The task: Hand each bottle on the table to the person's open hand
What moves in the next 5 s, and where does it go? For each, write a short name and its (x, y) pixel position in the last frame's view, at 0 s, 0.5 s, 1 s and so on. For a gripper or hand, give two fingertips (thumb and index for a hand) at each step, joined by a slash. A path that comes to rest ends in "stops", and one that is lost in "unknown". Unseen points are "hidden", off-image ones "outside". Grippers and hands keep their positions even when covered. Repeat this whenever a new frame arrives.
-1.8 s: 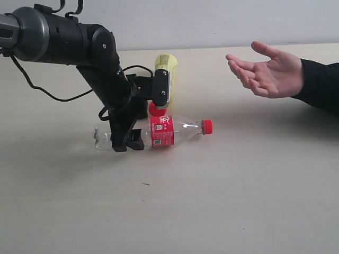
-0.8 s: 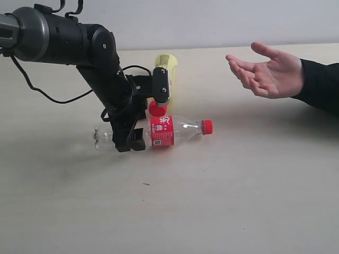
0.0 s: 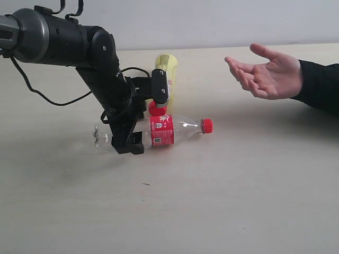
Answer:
clear cola bottle with red label: (151, 132) (156, 124) (160, 116) (218, 53) (252, 50) (276, 68) (280, 79) (281, 84) (285, 84) (284, 78) hidden
person's hand: (252, 46)/(226, 58) (251, 47)/(226, 58) (251, 47)/(226, 59) (251, 49)/(226, 61) (252, 52)/(228, 64) (255, 57)/(231, 68) (256, 62)/(233, 73) (258, 63)/(234, 77) (261, 61)/(237, 76) (268, 56)/(245, 70) outside
robot's left gripper: (142, 122)/(141, 153) (140, 126)/(140, 157) (140, 139)/(142, 157) (210, 66)/(233, 64) (263, 61)/(292, 50) (282, 82)/(310, 69) (275, 98)/(300, 88) (268, 102)/(304, 87) (269, 97)/(305, 82) (277, 79)/(312, 61) (293, 32)/(294, 32)

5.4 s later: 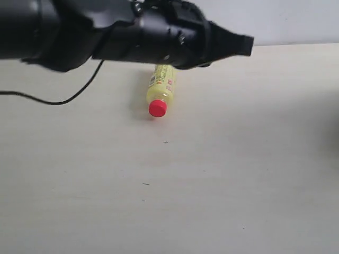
person's hand: outside outside outside outside outside outside outside (262, 39)/(235, 52) (253, 37)/(218, 50) (237, 50)/(202, 59) (238, 56)/(204, 65)
robot's left gripper: (229, 52)/(229, 52) (156, 83)/(156, 83) (62, 205)/(62, 206) (52, 225)/(52, 226) (34, 228)/(34, 229) (2, 137)/(2, 138) outside outside outside outside outside

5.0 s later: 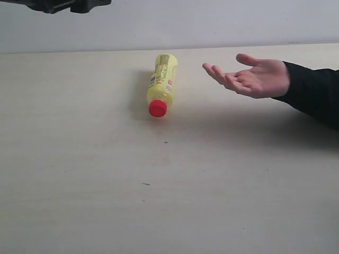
yellow bottle with red cap: (162, 84) (162, 84) (162, 84) (162, 84) (163, 84) (161, 51) (207, 54) (251, 81) (273, 101) (266, 107) (262, 112)
person's hand: (238, 56)/(204, 65) (241, 64)/(204, 81) (239, 69)/(201, 87) (238, 71)/(201, 86) (238, 70)/(204, 84) (239, 69)/(205, 82) (240, 70)/(206, 83) (241, 71)/(207, 85) (242, 73)/(210, 87) (245, 78)/(214, 94) (247, 82)/(218, 101)
robot's left gripper: outside (127, 37)/(156, 40) (151, 67)/(179, 69) (148, 75)/(177, 79) (150, 90)/(177, 94) (144, 62)/(170, 64) (194, 58)/(227, 62) (224, 86)/(261, 90) (256, 98)/(295, 94) (248, 117)/(283, 113) (244, 115)/(278, 110)

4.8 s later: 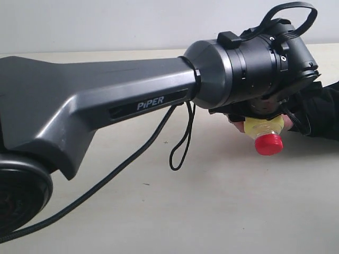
yellow bottle with red cap: (262, 111) (262, 112) (263, 110) (263, 89) (291, 65) hidden hidden hidden hidden hidden hidden
person's hand: (247, 82)/(218, 101) (247, 83)/(217, 102) (248, 79)/(216, 99) (254, 62)/(218, 77) (278, 37)/(244, 48) outside outside outside outside outside outside
robot's left gripper: (244, 115)/(279, 110) (242, 113)/(281, 109) (243, 108)/(289, 105) (258, 37)/(266, 37) (219, 36)/(219, 36) (170, 120)/(171, 121) outside outside (53, 157)/(53, 159) outside outside

